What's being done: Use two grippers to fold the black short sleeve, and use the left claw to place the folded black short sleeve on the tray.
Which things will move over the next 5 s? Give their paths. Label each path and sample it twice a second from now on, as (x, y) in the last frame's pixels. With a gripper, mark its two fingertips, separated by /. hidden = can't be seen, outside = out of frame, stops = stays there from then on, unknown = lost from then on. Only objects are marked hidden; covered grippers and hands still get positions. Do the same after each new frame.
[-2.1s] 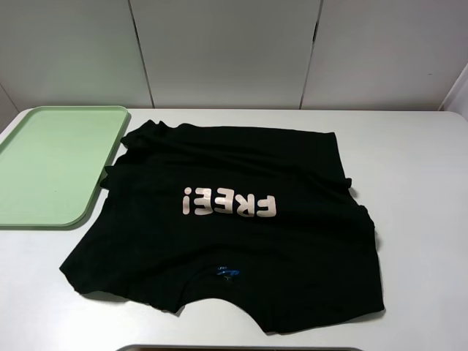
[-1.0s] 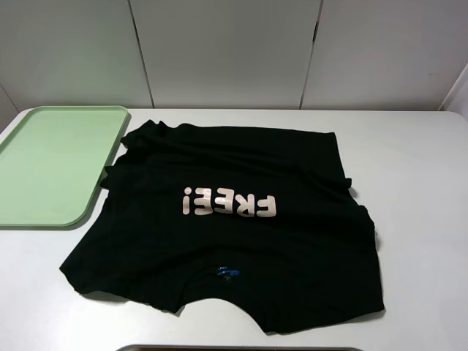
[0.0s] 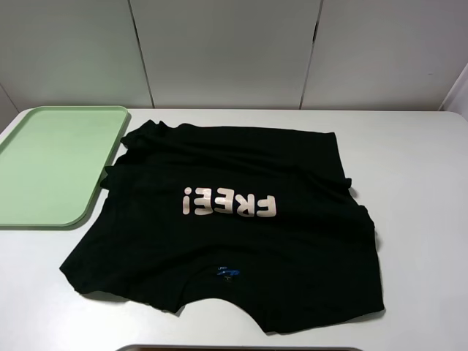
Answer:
left gripper: outside outside (75, 110)/(85, 101) (127, 168)/(138, 154) (138, 192)/(147, 169) (141, 204)/(151, 175) (142, 195)/(152, 169) (141, 209)/(152, 181) (137, 212)/(147, 185) (136, 211)/(144, 188) (137, 207)/(141, 199)
right gripper: outside outside (407, 158)/(414, 171) (350, 192)/(362, 208) (339, 195)/(354, 220) (331, 198)/(345, 224) (330, 209)/(344, 237) (329, 212)/(343, 239) (323, 221)/(335, 248) (322, 229)/(330, 255) (329, 241)/(333, 251)

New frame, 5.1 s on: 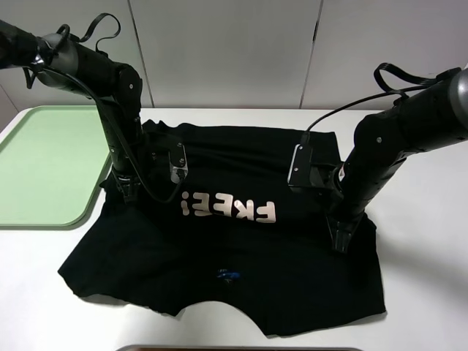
black short-sleeve shirt: (228, 224) (230, 220) (232, 215) (233, 168) (235, 121) (235, 96) (234, 88) (238, 88) (244, 91) (244, 109) (242, 133)
left gripper: (137, 206)/(140, 201) (137, 191)/(140, 186) (137, 175)/(140, 171) (116, 130)/(120, 126) (94, 85)/(100, 81) (72, 30)/(78, 26) outside outside outside outside outside
right gripper: (331, 243)/(333, 250) (339, 231)/(342, 237) (347, 219)/(350, 224) (362, 163)/(366, 168) (377, 106)/(382, 112) (394, 62)/(399, 68) (415, 24)/(420, 30) outside outside outside outside

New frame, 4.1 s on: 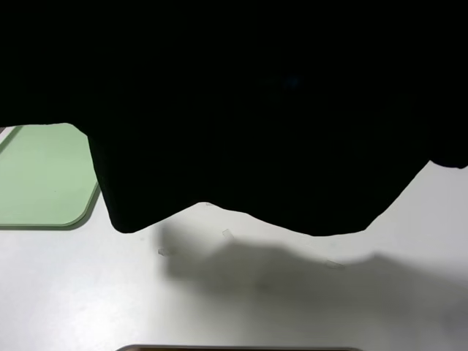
black short-sleeve shirt: (245, 91) (244, 115) (242, 139) (246, 152) (256, 153) (261, 168) (263, 184) (245, 192) (240, 193) stops
left gripper: outside outside outside (92, 129)/(97, 125) (124, 133)/(129, 129) (130, 160)/(135, 156) (130, 192)/(135, 186) (113, 204)/(122, 186) (88, 181)/(114, 174) (23, 154)/(63, 147) outside
right gripper: outside outside outside (401, 108)/(406, 112) (379, 109)/(384, 114) (372, 126)/(378, 131) (371, 143)/(377, 150) (380, 143)/(389, 152) (386, 129)/(396, 137) (392, 145)/(449, 126) (391, 154)/(454, 133)

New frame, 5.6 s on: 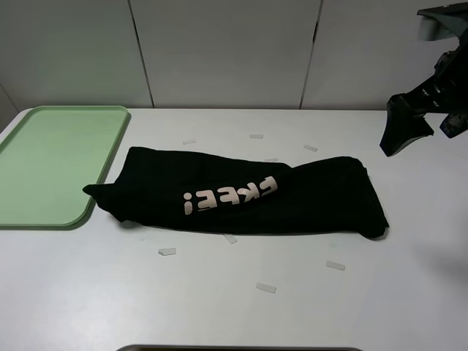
black short-sleeve shirt: (240, 193) (240, 193) (240, 193) (240, 193) (240, 193) (240, 193) (239, 194) (239, 194) (241, 194) (261, 193) (305, 186)
right gripper: (385, 154)/(447, 136) (385, 154)/(447, 136) (385, 154)/(447, 136) (378, 159)/(433, 148) (370, 164)/(419, 160) (362, 172)/(404, 174) (349, 189)/(386, 194) (344, 194)/(379, 198) (352, 195)/(358, 196) (373, 180)/(379, 181) (402, 158)/(408, 159)

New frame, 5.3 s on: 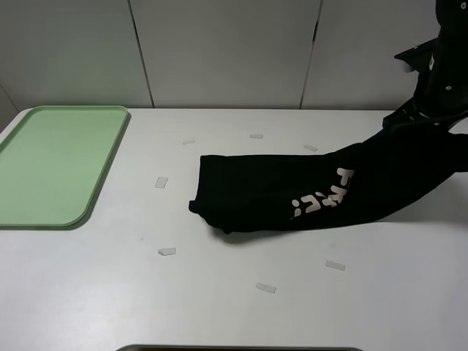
black short-sleeve shirt: (331, 183) (307, 190) (293, 191) (292, 189) (294, 186) (294, 186) (290, 188) (286, 191) stops
right gripper: (418, 146)/(424, 148) (368, 167)/(374, 168) (337, 167)/(345, 166) (341, 133)/(371, 125) (353, 92)/(412, 75) (378, 141)/(434, 134) (349, 167)/(385, 166) (321, 181)/(337, 180) (315, 172)/(341, 170) (317, 146)/(364, 143) (325, 158)/(372, 153)

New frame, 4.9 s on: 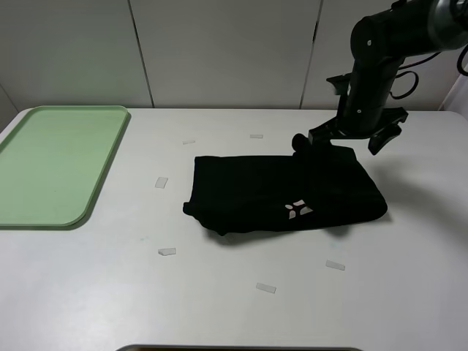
right gripper: (326, 158)/(373, 154) (321, 156)/(367, 150) (317, 154)/(363, 147) outside outside outside outside outside outside outside outside

